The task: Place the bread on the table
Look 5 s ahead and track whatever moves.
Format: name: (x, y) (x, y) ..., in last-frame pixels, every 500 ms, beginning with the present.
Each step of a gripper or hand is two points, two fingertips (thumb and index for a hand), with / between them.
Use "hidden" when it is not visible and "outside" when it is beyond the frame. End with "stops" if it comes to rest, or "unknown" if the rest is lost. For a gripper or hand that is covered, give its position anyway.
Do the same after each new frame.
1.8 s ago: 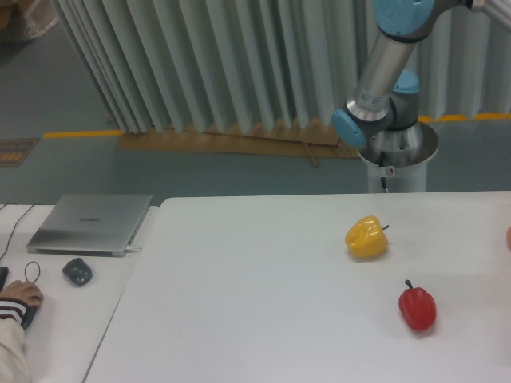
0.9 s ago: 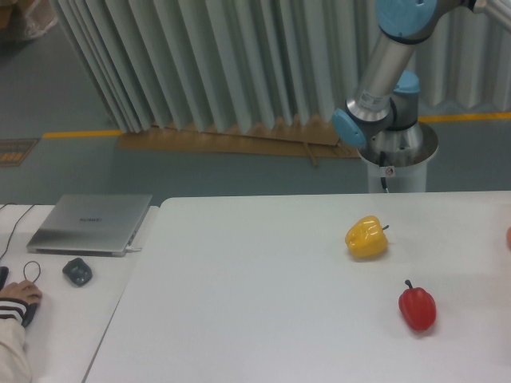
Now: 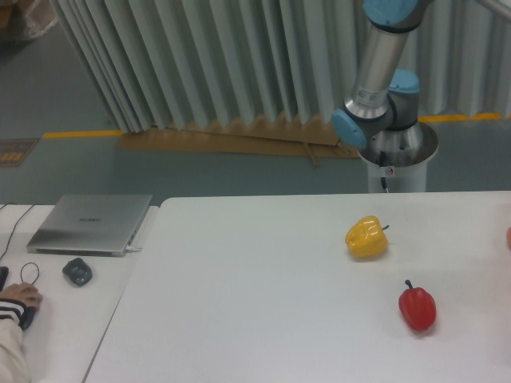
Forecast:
orange baguette bread: hidden hidden hidden (461, 229) (438, 250) (438, 275) (464, 300) (490, 310) (465, 305) (436, 313) (435, 320)
robot gripper: outside outside outside (457, 235)/(457, 227) (432, 256)/(432, 247) (433, 282)/(431, 272) (460, 307)/(455, 297) (488, 318)/(481, 308) (460, 314)/(453, 304) (426, 322)/(418, 312) (428, 331)/(413, 311)
person's hand: (10, 287)/(26, 283) (10, 287)/(26, 284) (9, 287)/(25, 284) (8, 288)/(24, 285) (9, 292)/(25, 288) (7, 303)/(24, 301) (2, 319)/(18, 322) outside outside outside outside

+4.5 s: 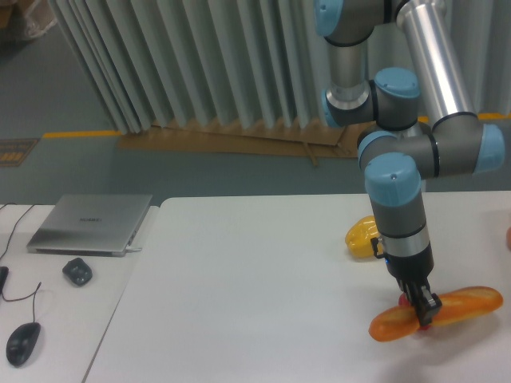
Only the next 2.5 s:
orange baguette bread: (436, 313) (435, 320) (431, 328) (422, 335) stops
red bell pepper: (417, 308) (417, 308) (415, 305) (411, 298) stops
robot gripper: (426, 322)/(418, 312) (428, 331)/(413, 311) (431, 336)/(409, 309) (430, 328)/(406, 300) (423, 294)/(400, 269) (416, 260)/(393, 238)

